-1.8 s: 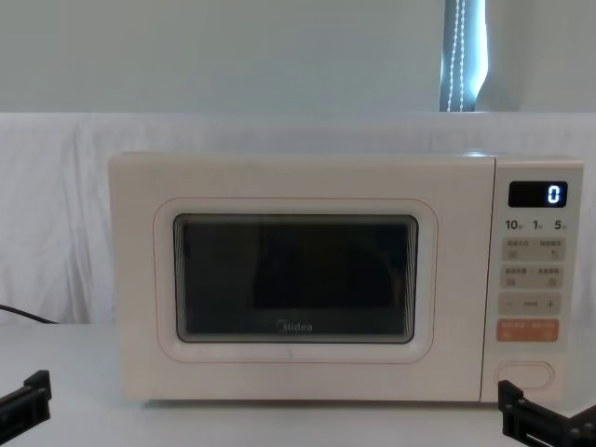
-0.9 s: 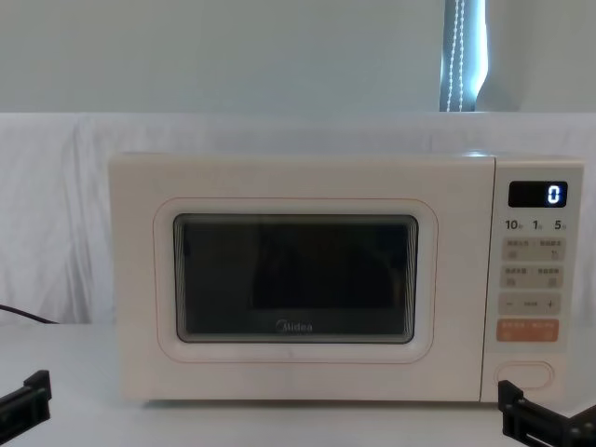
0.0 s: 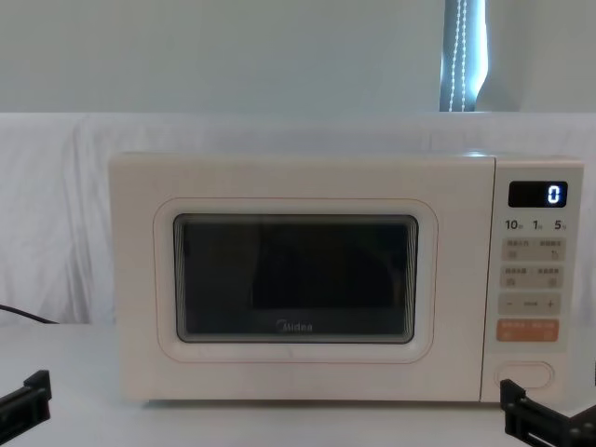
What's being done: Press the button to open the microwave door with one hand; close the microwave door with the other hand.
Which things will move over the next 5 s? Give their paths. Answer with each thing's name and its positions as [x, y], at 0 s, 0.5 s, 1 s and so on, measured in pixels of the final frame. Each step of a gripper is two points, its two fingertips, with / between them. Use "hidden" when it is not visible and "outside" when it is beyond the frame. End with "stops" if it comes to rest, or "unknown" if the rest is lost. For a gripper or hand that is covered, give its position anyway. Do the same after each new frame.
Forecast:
right black gripper: [506, 391]/[594, 374] [526, 387]/[581, 376] [547, 385]/[568, 381] [555, 385]/[563, 383] [557, 387]/[566, 385] [558, 382]/[566, 380] [550, 380]/[559, 379] [539, 386]/[548, 385] [532, 392]/[540, 391] [532, 382]/[540, 381] [525, 376]/[534, 375]

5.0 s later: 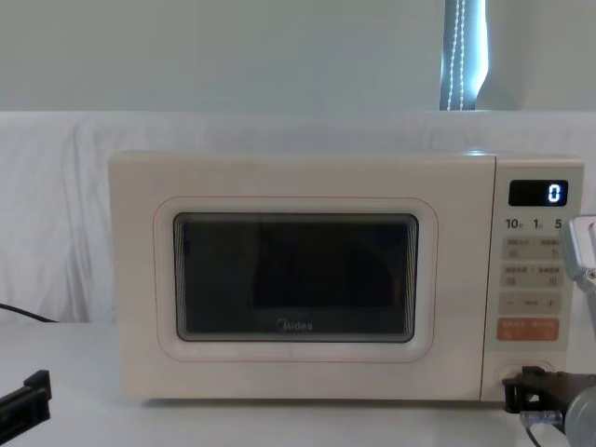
cream microwave door with window: [301, 277] [301, 277] [301, 277] [301, 277] [301, 277] [288, 285] [267, 296] [245, 308] [237, 314] stops
right black gripper: [525, 376]/[534, 375] [524, 375]/[533, 374] [524, 374]/[532, 373] [522, 373]/[531, 372] [520, 372]/[528, 371] [521, 370]/[529, 369] [524, 366]/[533, 365] [528, 363]/[536, 362] [529, 359]/[538, 358] [529, 355]/[538, 354] [530, 351]/[538, 350]

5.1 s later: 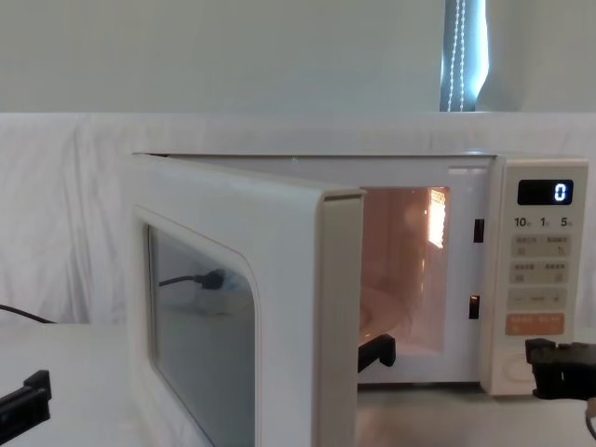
cream microwave door with window: [238, 317] [238, 317] [238, 317] [238, 317] [238, 317] [238, 317] [238, 317] [238, 317] [238, 317] [238, 317] [252, 315]
left black gripper: [44, 383]/[0, 383] [44, 383]/[0, 383] [44, 383]/[0, 383] [44, 383]/[0, 383] [44, 383]/[0, 383] [37, 354]/[0, 355] [26, 326]/[0, 332] [13, 304]/[0, 313] [19, 290]/[8, 301] [101, 257]/[50, 270] [192, 241]/[135, 253]
right black gripper: [530, 350]/[538, 349] [551, 340]/[559, 339] [556, 336]/[567, 334] [545, 338]/[573, 334] [527, 340]/[586, 330] [516, 341]/[594, 329] stops

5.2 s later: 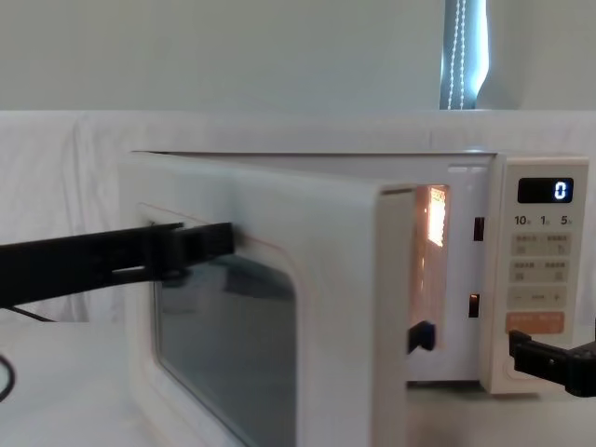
cream microwave door with window: [262, 314] [293, 310] [311, 305] [322, 302] [324, 302] [324, 302] [326, 301] [331, 295] [330, 289] [324, 282] [318, 278]
left black gripper: [230, 238]/[180, 250] [278, 220]/[241, 229] [302, 211]/[275, 218] [317, 209]/[294, 215] [315, 203]/[293, 208] [310, 200]/[288, 206] [312, 200]/[291, 206] [333, 199]/[318, 204] [348, 197]/[338, 202] [343, 194]/[339, 200] [333, 197]/[338, 200]
right black gripper: [514, 342]/[594, 329] [514, 342]/[594, 329] [514, 342]/[594, 329] [514, 342]/[594, 329] [522, 329]/[594, 317] outside outside outside outside outside outside

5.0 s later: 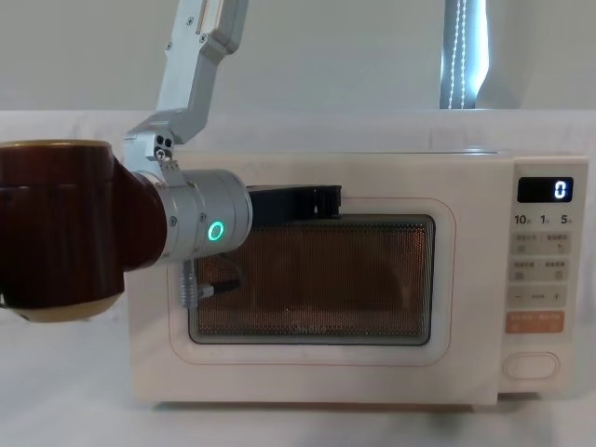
left black gripper: [333, 197]/[338, 200] [325, 196]/[340, 199] [320, 196]/[336, 199] [313, 194]/[331, 197] [294, 193]/[317, 196] [229, 210]/[265, 215] [126, 258]/[184, 269] [21, 311]/[91, 317] [0, 345]/[31, 349] [0, 352]/[21, 355] [0, 352]/[22, 355]

